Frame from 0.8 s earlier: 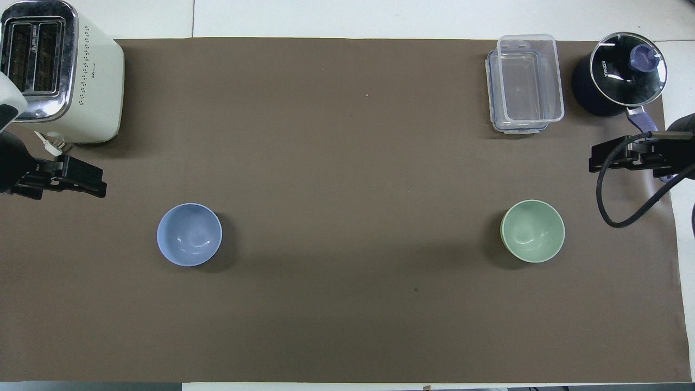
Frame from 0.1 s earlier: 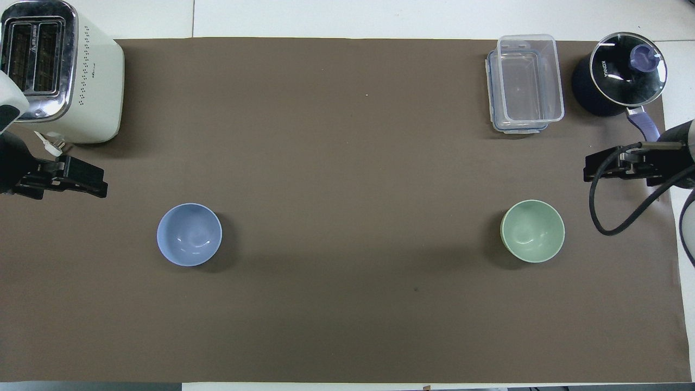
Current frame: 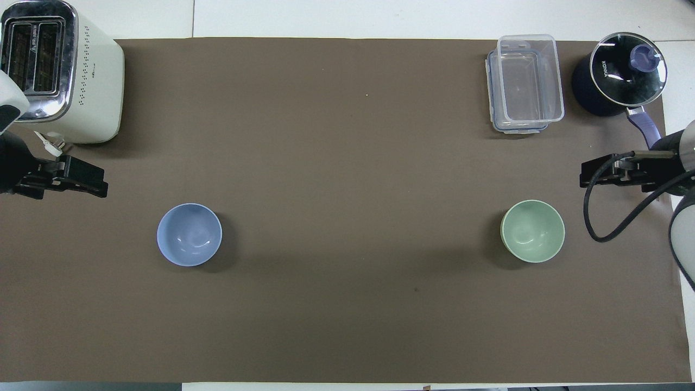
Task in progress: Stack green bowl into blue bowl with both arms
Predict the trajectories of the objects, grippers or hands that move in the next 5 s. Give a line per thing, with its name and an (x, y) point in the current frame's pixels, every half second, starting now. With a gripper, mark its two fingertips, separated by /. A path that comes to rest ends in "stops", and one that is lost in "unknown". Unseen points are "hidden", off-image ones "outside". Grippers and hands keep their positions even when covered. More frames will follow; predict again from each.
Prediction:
blue bowl: (189, 235) (189, 235) (189, 235) (189, 235) (195, 234) (251, 205) (351, 240) (349, 237) (341, 235) stops
green bowl: (533, 231) (533, 231) (533, 231) (533, 231) (533, 231) (533, 232) (533, 235) (537, 225) (488, 212) (392, 203) (357, 204)
robot's left gripper: (100, 189)/(40, 191) (140, 199)/(90, 201) (179, 228)/(139, 228) (178, 233)/(151, 233) (169, 231)/(163, 231) (221, 201)/(220, 201) (321, 234)/(319, 234) (323, 232)/(317, 231) (304, 204)/(262, 209) (253, 192)/(207, 199) (99, 177)/(41, 181)
robot's right gripper: (644, 183)/(585, 179) (622, 210)/(571, 210) (598, 228)/(553, 229) (594, 225)/(554, 226) (583, 227)/(547, 228) (561, 233)/(556, 234) (562, 234)/(560, 234) (569, 221)/(567, 221) (498, 213)/(495, 213) (422, 210)/(420, 210) (389, 214)/(387, 213)

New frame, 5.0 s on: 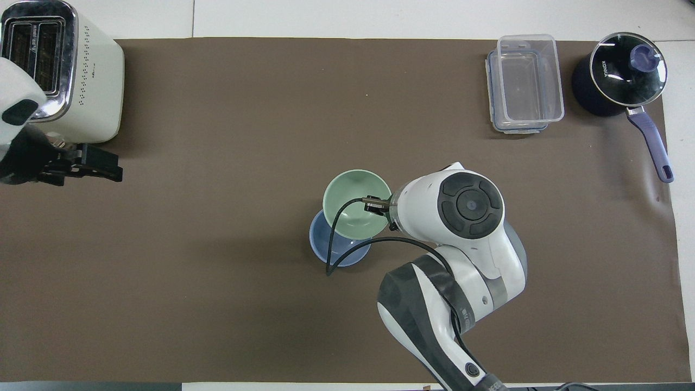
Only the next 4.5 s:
green bowl: (357, 204) (346, 219) (342, 226) (340, 229) stops
robot's left gripper: (99, 177)/(41, 181) (88, 193)/(27, 196) (96, 181)/(36, 184) (98, 179)/(40, 182) (101, 190)/(41, 192) stops
robot's right gripper: (389, 214)/(387, 213) (379, 226)/(377, 225) (381, 232)/(379, 232) (373, 235)/(370, 235) (380, 237)/(363, 234) (426, 214)/(383, 206) (569, 180)/(519, 171) (626, 173)/(567, 163) (636, 175)/(577, 166) (641, 183)/(584, 172)

